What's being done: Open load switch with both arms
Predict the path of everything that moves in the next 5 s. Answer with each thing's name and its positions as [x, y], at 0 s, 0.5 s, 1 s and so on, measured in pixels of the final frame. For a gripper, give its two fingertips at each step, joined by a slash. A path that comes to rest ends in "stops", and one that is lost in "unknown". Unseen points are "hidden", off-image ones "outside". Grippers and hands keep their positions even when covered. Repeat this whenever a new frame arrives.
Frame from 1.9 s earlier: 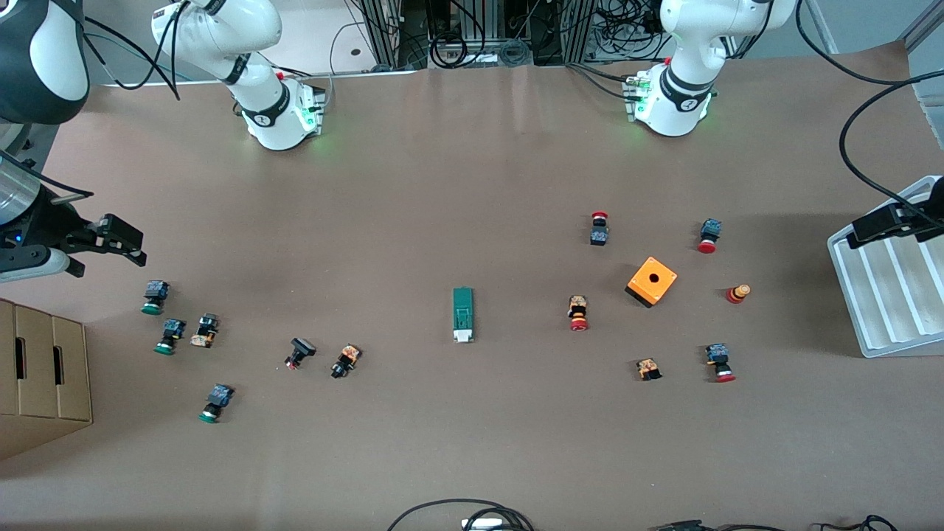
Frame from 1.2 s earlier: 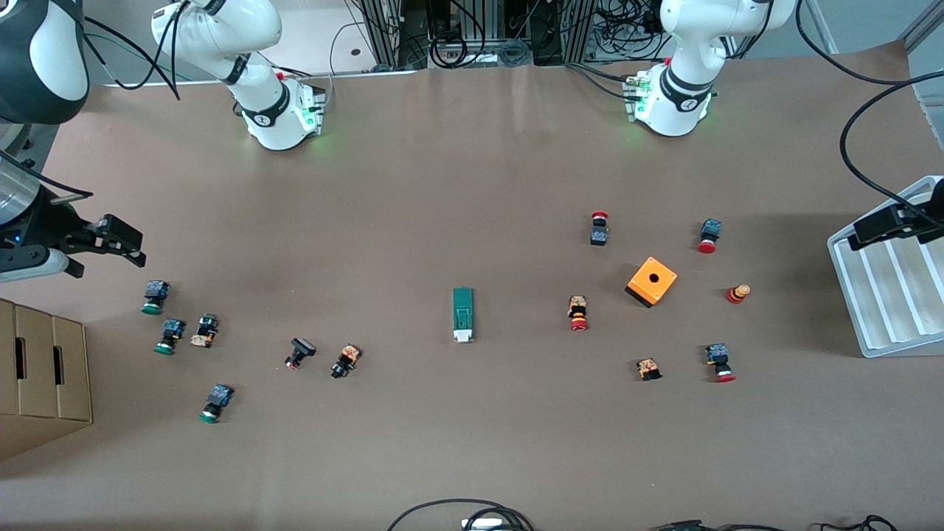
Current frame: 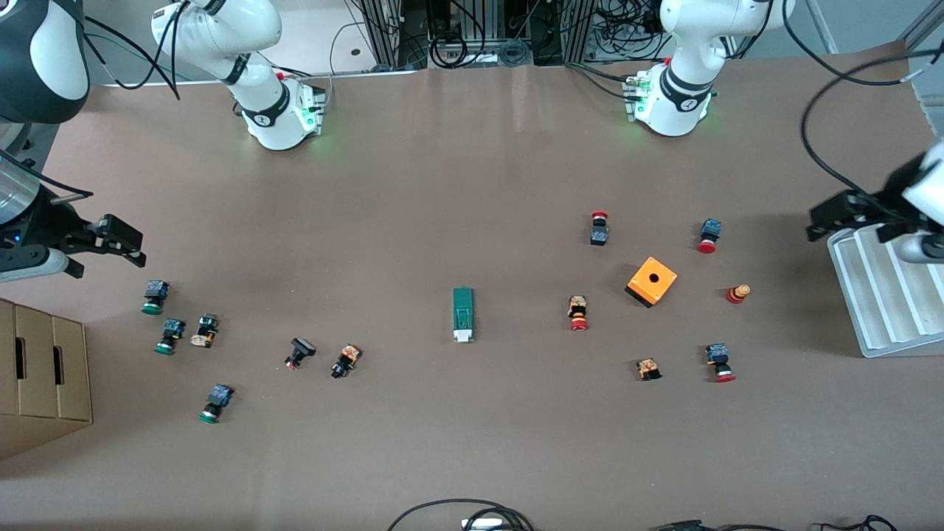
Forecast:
robot's left gripper: [811, 235]/[875, 236] [755, 225]/[823, 233] [637, 206]/[706, 208] [546, 185]/[612, 178] [474, 165]/[531, 151] [442, 185]/[489, 168] [429, 219]/[474, 205] [414, 239]/[459, 230] [419, 261]/[462, 255] [429, 277]/[470, 272] [448, 298]/[486, 293]
robot's right gripper: [87, 274]/[143, 264] [88, 274]/[144, 264] [88, 274]/[144, 264] [88, 274]/[144, 264] [88, 274]/[144, 264] [86, 276]/[143, 266] [90, 280]/[147, 270] [136, 296]/[188, 284] [190, 320]/[238, 312] [279, 319]/[321, 330] [356, 319]/[389, 346]

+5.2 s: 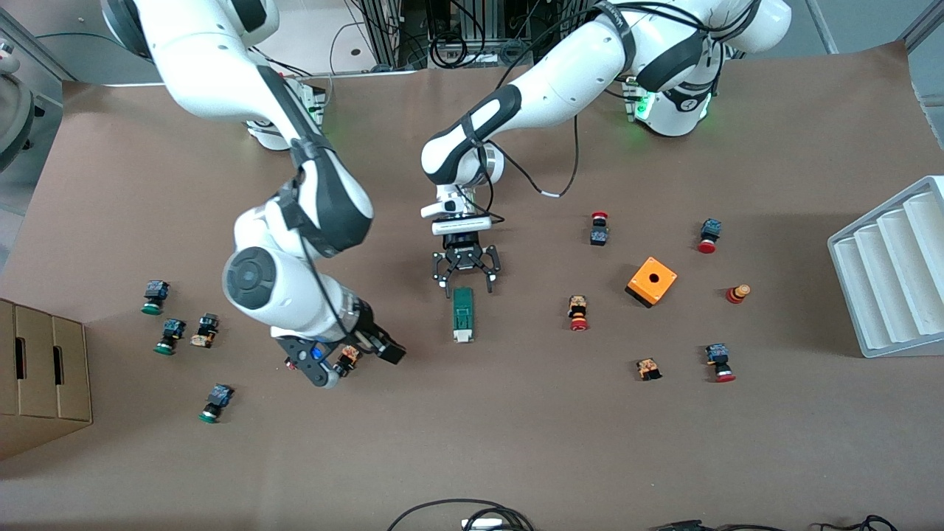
robot's right gripper: [373, 323]/[403, 353] [412, 325]/[432, 361] [435, 319]/[446, 358] [455, 320]/[461, 358] [464, 318]/[468, 351] [464, 320]/[468, 347] [465, 322]/[468, 346] [466, 324]/[469, 344] stops

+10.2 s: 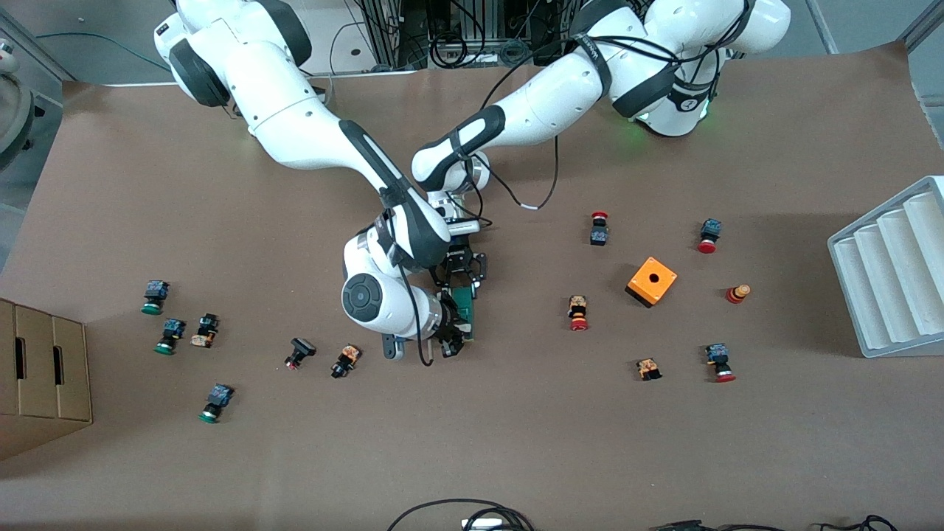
robot's right gripper: [465, 324]/[467, 336] [464, 320]/[466, 331] [464, 319]/[466, 330] [462, 313]/[464, 324] [459, 310]/[461, 321] [459, 308]/[462, 320] [461, 306]/[464, 317] [461, 305]/[464, 316] [462, 306]/[464, 313] [466, 297]/[468, 304] [465, 295]/[467, 302]

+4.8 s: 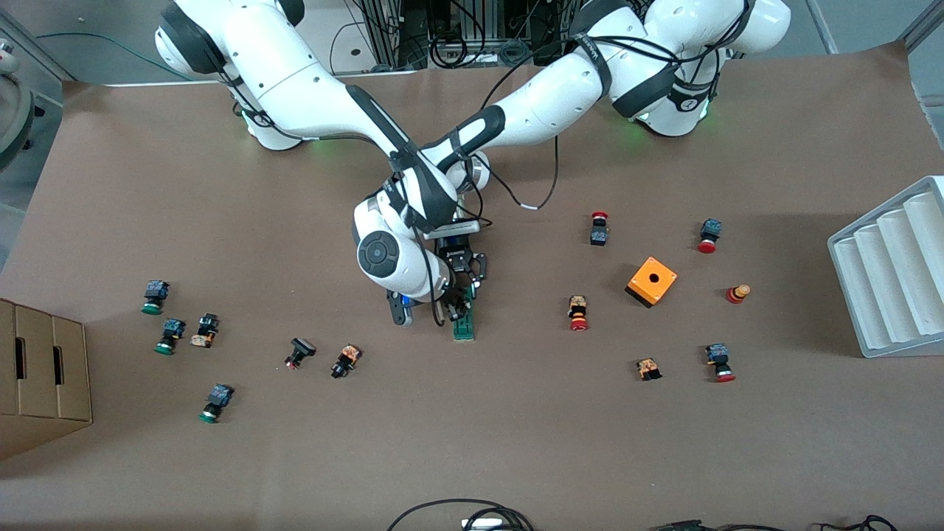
robot's left gripper: [452, 305]/[474, 301] [452, 305]/[474, 301] [452, 305]/[474, 301] [452, 305]/[474, 301] [451, 305]/[474, 301] [444, 304]/[480, 297] [441, 298]/[478, 288] [426, 282]/[467, 270] [424, 256]/[467, 243] [432, 244]/[476, 234] [444, 233]/[493, 225]
robot's right gripper: [465, 295]/[467, 302] [465, 294]/[467, 301] [464, 293]/[467, 301] [447, 290]/[458, 320] [373, 295]/[398, 327] [285, 291]/[322, 312] [183, 279]/[230, 282] [150, 279]/[200, 272] [164, 279]/[215, 271] [133, 277]/[184, 273] [121, 283]/[173, 275]

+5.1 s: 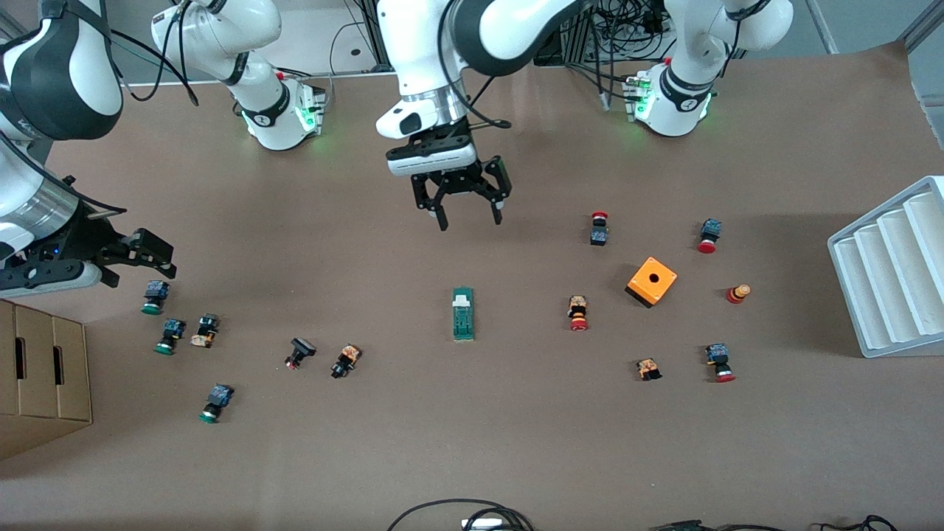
robot's left gripper: [447, 231]/[497, 224] [476, 232]/[532, 230] [527, 237]/[589, 240] [596, 258]/[665, 260] [642, 262]/[714, 263] [715, 260]/[781, 254] [808, 261]/[871, 252] [848, 238]/[912, 229] [840, 242]/[902, 233] [848, 232]/[908, 221] [856, 236]/[916, 223]
robot's right gripper: [121, 283]/[174, 275] [122, 283]/[174, 275] [126, 285]/[178, 277] [125, 286]/[176, 278] [126, 286]/[178, 278] [113, 269]/[167, 260] [104, 264]/[160, 256] stops

